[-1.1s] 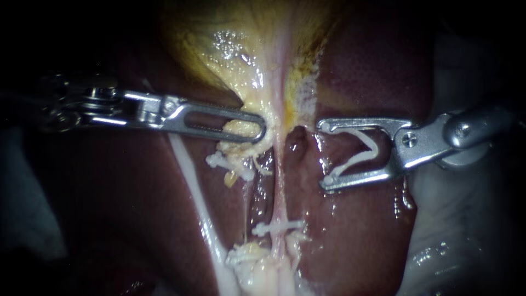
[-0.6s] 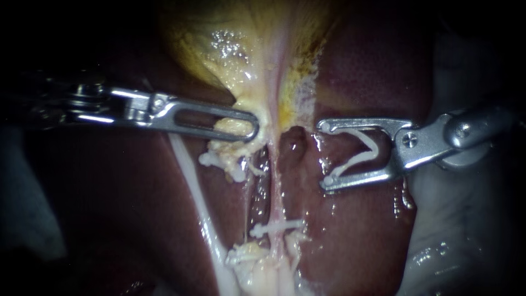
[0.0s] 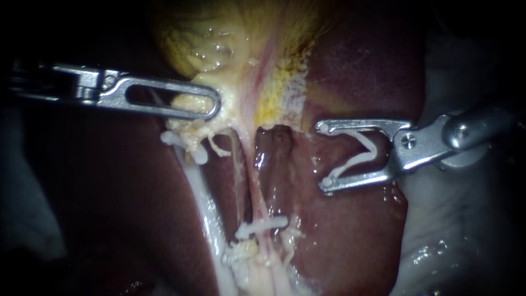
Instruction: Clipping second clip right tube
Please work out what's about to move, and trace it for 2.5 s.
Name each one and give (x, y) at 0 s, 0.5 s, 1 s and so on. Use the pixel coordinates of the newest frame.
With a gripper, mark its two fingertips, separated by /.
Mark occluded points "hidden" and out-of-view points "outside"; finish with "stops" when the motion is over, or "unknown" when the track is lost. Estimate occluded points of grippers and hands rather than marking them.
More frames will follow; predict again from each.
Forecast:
white surgical clip: (350, 155) (310, 189) (265, 206) (259, 211) (253, 217) (248, 222)
right gripper: (316, 127)/(321, 187) (282, 167)/(279, 220) (244, 184)/(233, 237) (234, 197)/(226, 234) (225, 210)/(220, 230) (217, 220)/(215, 228)

